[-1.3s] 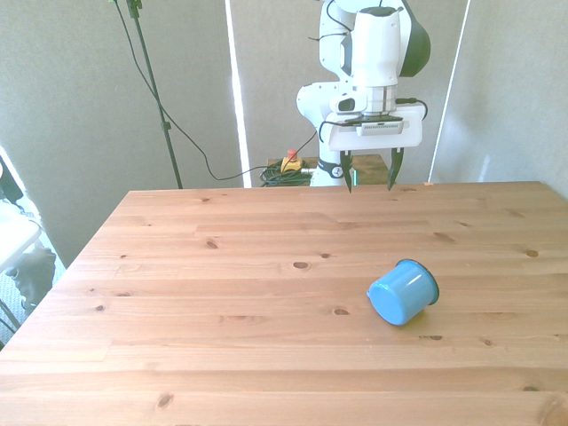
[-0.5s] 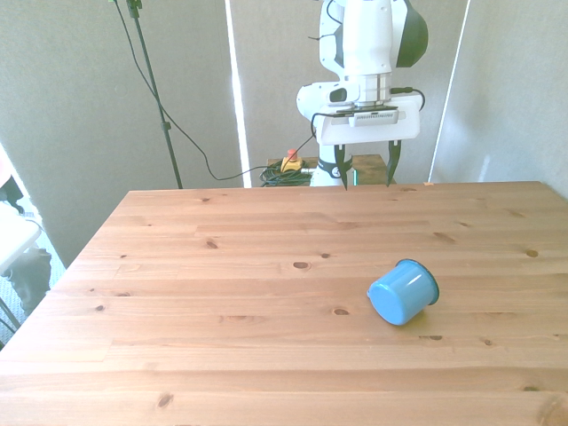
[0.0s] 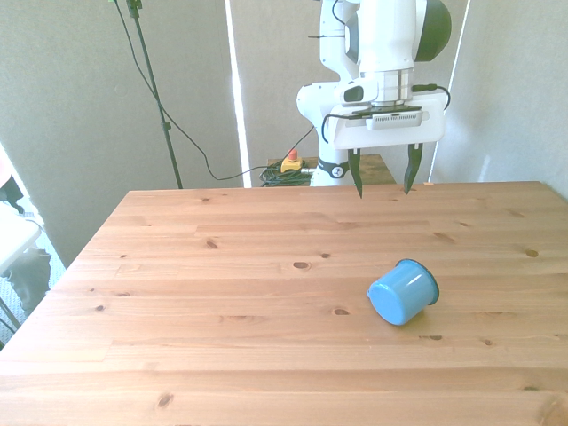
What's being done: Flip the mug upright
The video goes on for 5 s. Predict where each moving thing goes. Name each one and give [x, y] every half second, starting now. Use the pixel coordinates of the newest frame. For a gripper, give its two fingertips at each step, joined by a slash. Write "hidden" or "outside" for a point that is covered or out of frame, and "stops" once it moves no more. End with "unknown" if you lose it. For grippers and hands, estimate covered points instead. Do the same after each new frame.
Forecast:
gripper: [363, 192]/[404, 189] [379, 185]/[424, 184] [392, 210]/[441, 209] [383, 206]/[430, 216] [379, 199]/[422, 221] [382, 193]/[416, 225] [390, 197]/[420, 229] [398, 204]/[432, 236] [393, 199]/[419, 236] [389, 192]/[410, 232] [407, 183]/[421, 225]

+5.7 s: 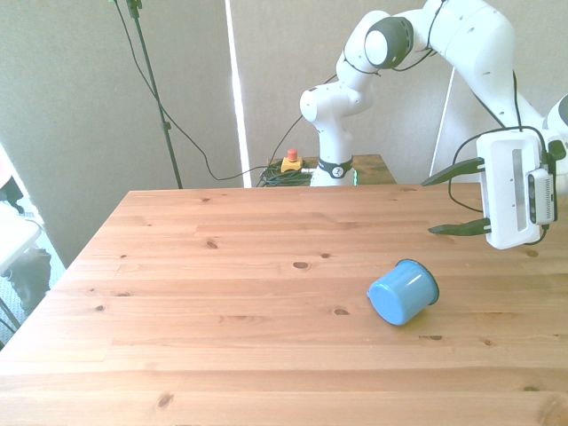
gripper: [429, 183]/[436, 225] [418, 198]/[426, 239] [403, 195]/[412, 237] [398, 206]/[407, 246] [404, 202]/[412, 244] [414, 210]/[423, 252] [420, 216]/[425, 256] [428, 213]/[431, 253] [414, 212]/[419, 252] [402, 221]/[407, 260] [392, 225]/[399, 264]

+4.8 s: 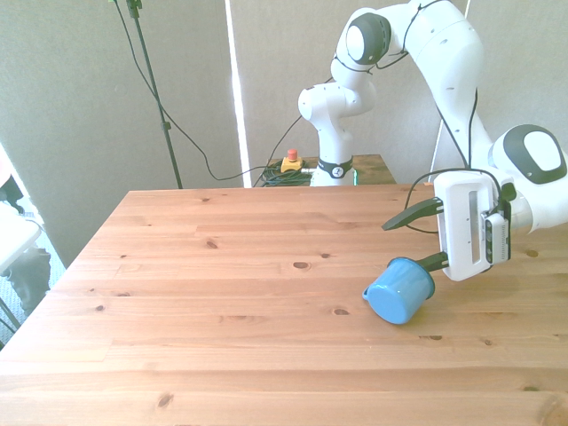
blue enamel mug: [399, 290] [399, 290] [399, 290] [399, 290] [399, 290] [400, 290] [402, 289] [402, 289] [409, 286] [414, 280] [419, 274]
gripper: [391, 226]/[398, 264] [394, 225]/[400, 264] [392, 237]/[399, 275] [401, 239]/[407, 277] [394, 243]/[401, 281] [396, 251]/[401, 274] [397, 264]/[398, 268] [398, 266]/[398, 266] [404, 262]/[404, 262] [412, 254]/[412, 254] [411, 251]/[411, 251]

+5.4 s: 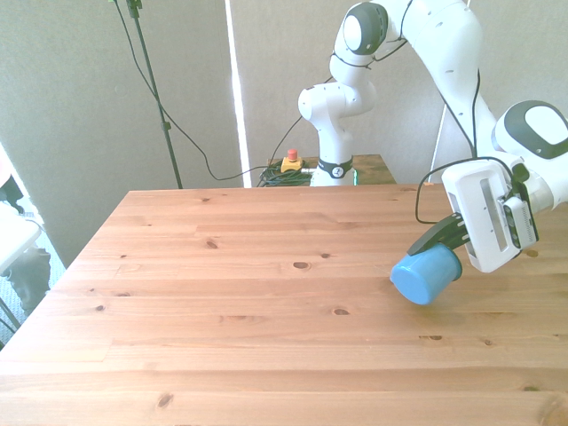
blue enamel mug: [426, 272] [433, 275] [440, 278] [450, 274] [464, 260] [479, 246] [495, 250] [503, 267] [497, 269] [493, 274] [496, 277]
gripper: [417, 249]/[417, 249] [428, 242]/[428, 242] [432, 249]/[432, 249] [432, 266]/[432, 266] [451, 270]/[451, 270] [484, 202]/[484, 202] [497, 239]/[497, 239] [502, 273]/[502, 273] [495, 280]/[495, 280] [491, 290]/[491, 290] [494, 293]/[494, 293]

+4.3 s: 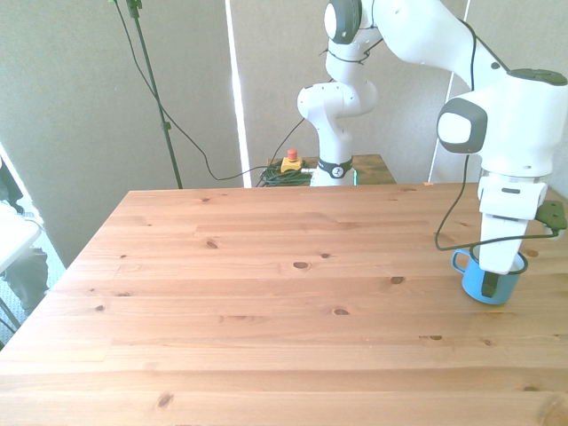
gripper: [488, 288]/[488, 288] [493, 292]/[493, 292] [494, 294]/[494, 294] [493, 295]/[493, 295] [493, 301]/[494, 290] [501, 302]/[502, 278] [515, 246]/[511, 230] [495, 213]/[493, 202] [453, 205]/[456, 192] [408, 196]/[414, 185] [399, 191]/[404, 181]

